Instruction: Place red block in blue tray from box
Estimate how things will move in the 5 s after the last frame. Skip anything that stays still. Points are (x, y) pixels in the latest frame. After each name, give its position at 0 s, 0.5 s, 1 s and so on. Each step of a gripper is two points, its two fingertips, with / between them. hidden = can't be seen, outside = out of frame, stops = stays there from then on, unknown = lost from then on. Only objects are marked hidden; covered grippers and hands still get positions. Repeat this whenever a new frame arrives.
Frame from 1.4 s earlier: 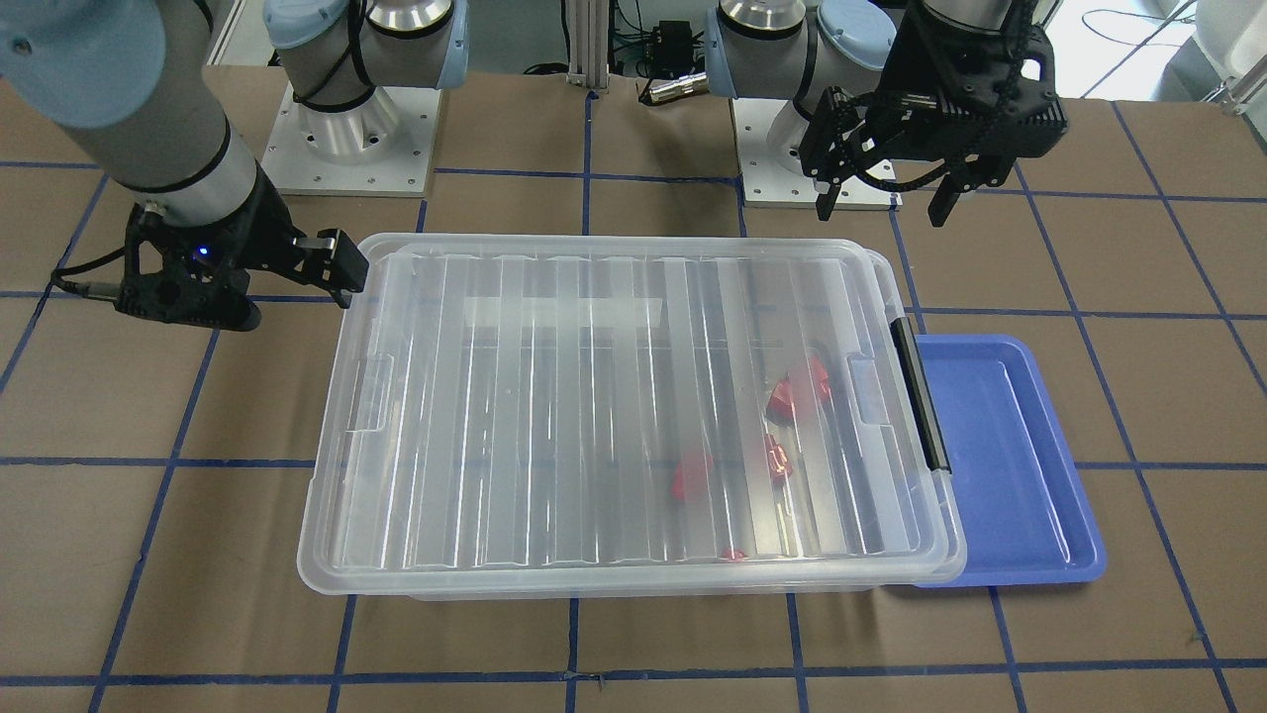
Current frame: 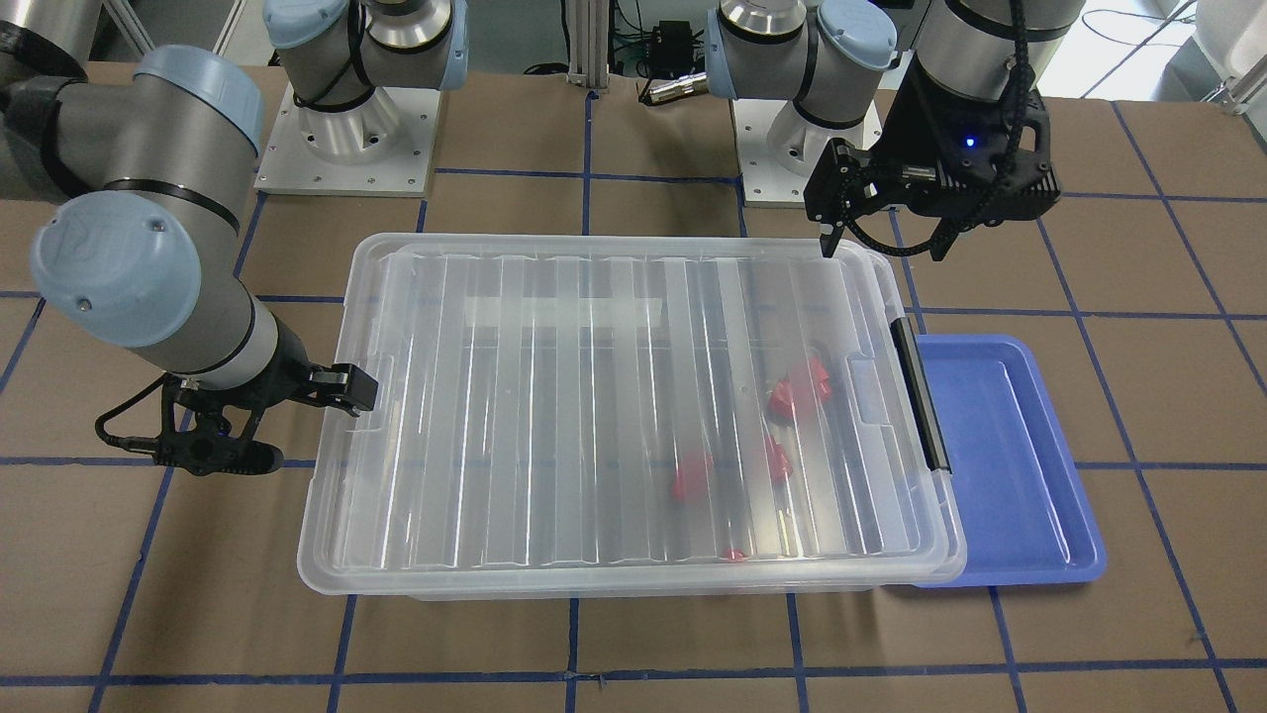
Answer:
clear plastic box lid: (626, 408) (578, 408) (529, 408) (477, 406) (424, 405) (397, 404) stops
red block: (772, 459) (772, 459) (772, 459) (772, 459) (772, 459) (772, 459) (772, 459) (774, 460) (777, 462) (781, 461) (790, 440)
robot's left gripper: (928, 255)/(829, 251) (919, 269)/(822, 270) (914, 265)/(817, 267) (899, 281)/(805, 282) (865, 353)/(779, 359) (841, 407)/(763, 420) (818, 435)/(748, 450) (801, 447)/(737, 463) (784, 458)/(741, 470) (785, 459)/(760, 466) (798, 422)/(772, 428)
robot's right gripper: (357, 404)/(270, 394) (313, 413)/(226, 400) (253, 410)/(162, 400) (196, 406)/(102, 401) (148, 401)/(50, 399) (124, 397)/(26, 397) (123, 397)/(24, 397) (119, 396)/(20, 396) (117, 396)/(17, 395) (108, 393)/(5, 392) (63, 370)/outside

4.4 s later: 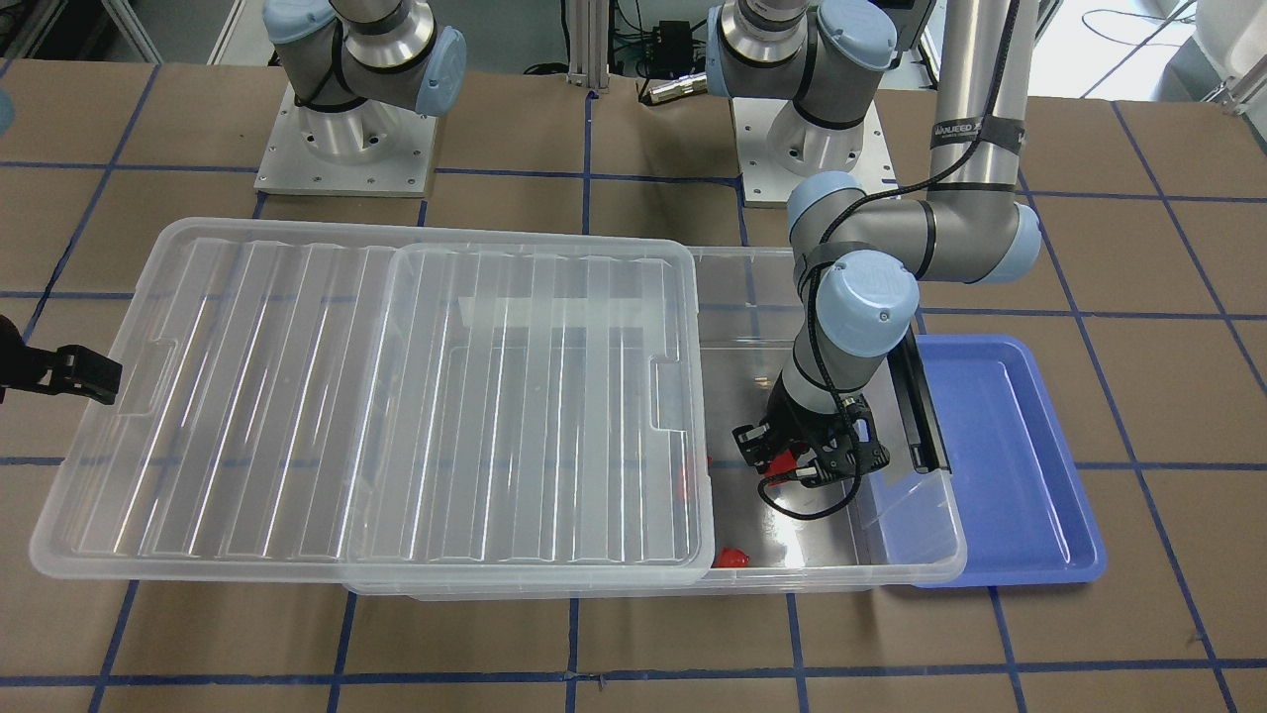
red block: (780, 463) (789, 443) (861, 424) (972, 406) (1004, 423) (993, 444) (977, 455) stops
robot's left gripper: (782, 461)/(758, 468) (796, 428)/(770, 435) (841, 385)/(810, 387) (985, 390)/(953, 387) (1015, 427)/(987, 423) (996, 449)/(972, 446) (1006, 452)/(963, 447) (1042, 412)/(973, 406) (983, 337)/(899, 334) (950, 285)/(855, 282) (923, 257)/(826, 257)
robot's right gripper: (111, 393)/(9, 392) (67, 379)/outside (58, 341)/outside (66, 346)/outside (72, 352)/outside (77, 352)/outside (87, 353)/outside (78, 355)/outside (73, 354)/outside (86, 353)/outside (104, 353)/(11, 346)

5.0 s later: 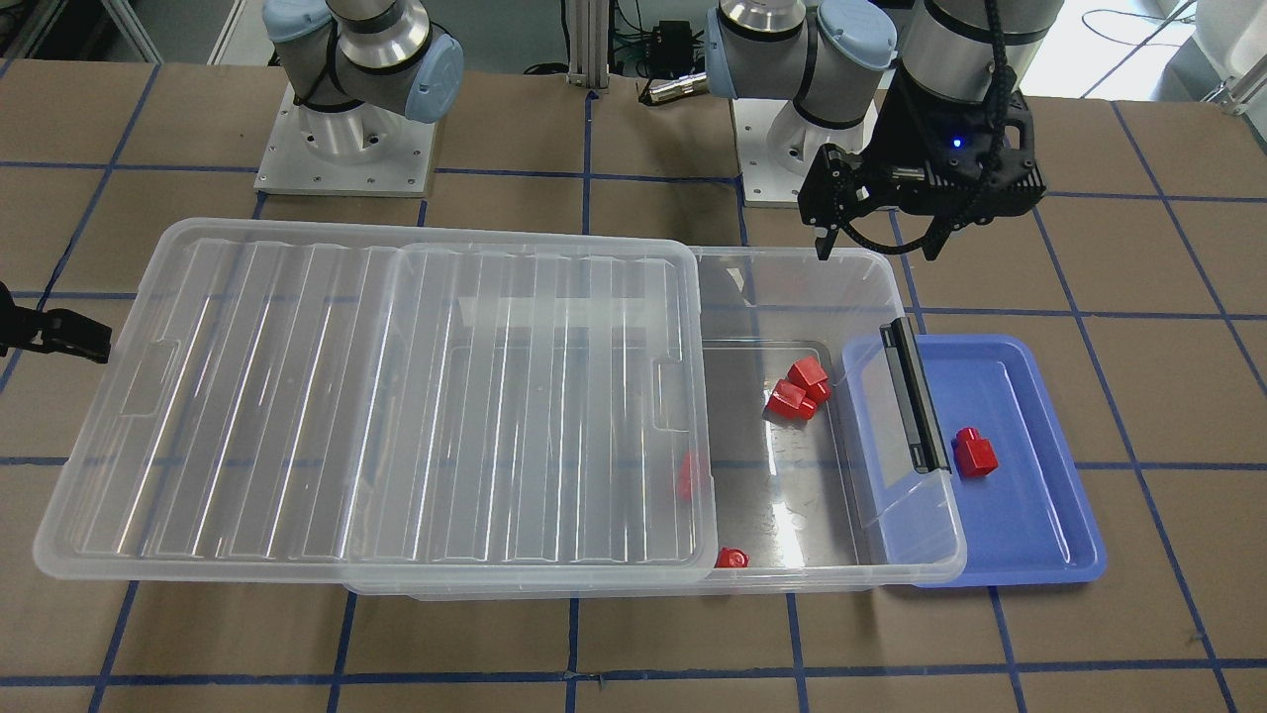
clear plastic box lid: (392, 404) (409, 406) (429, 408) (488, 410) (542, 412) (573, 411) (604, 410) (616, 410) stops
robot's right gripper: (103, 353)/(10, 346) (117, 353)/(26, 346) (148, 363)/(61, 356) (205, 372)/(118, 362) (279, 378)/(193, 364) (318, 378)/(233, 364) (319, 377)/(234, 363) (276, 386)/(180, 371) (262, 311)/(160, 295) (302, 241)/(196, 229) (315, 232)/(210, 222)

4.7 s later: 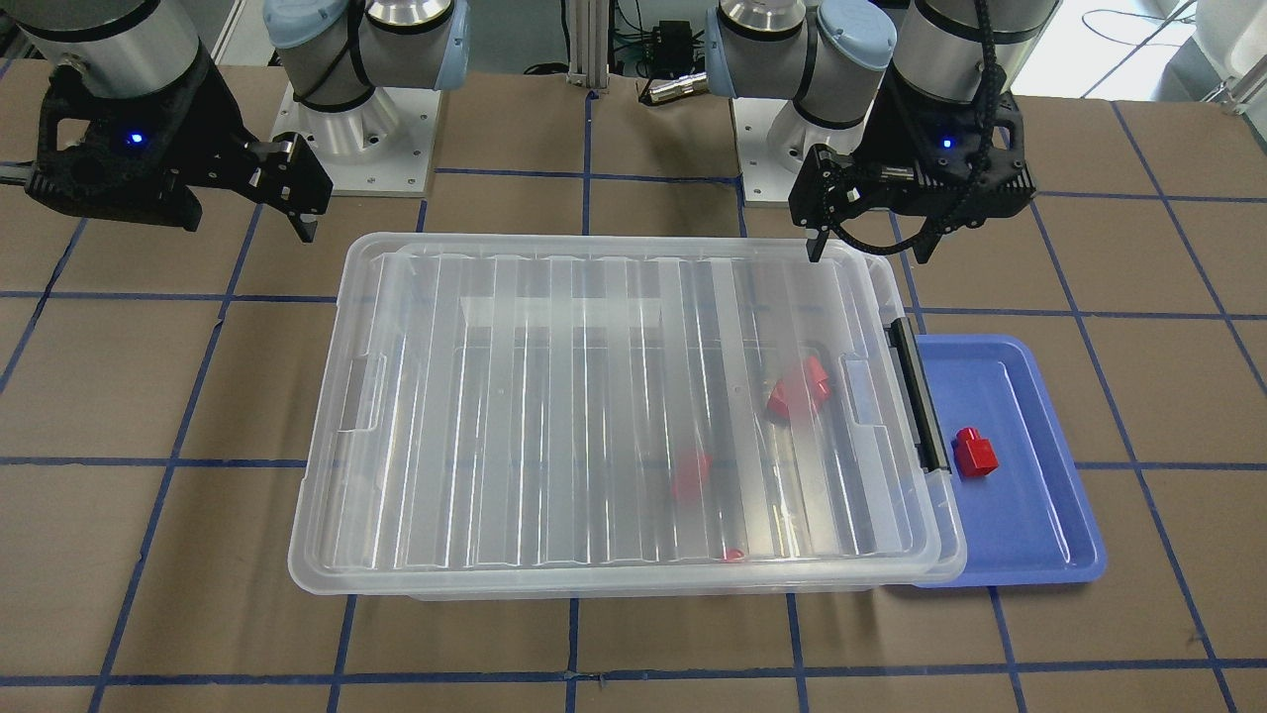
robot's right gripper: (309, 235)/(204, 224) (321, 228)/(218, 219) stops

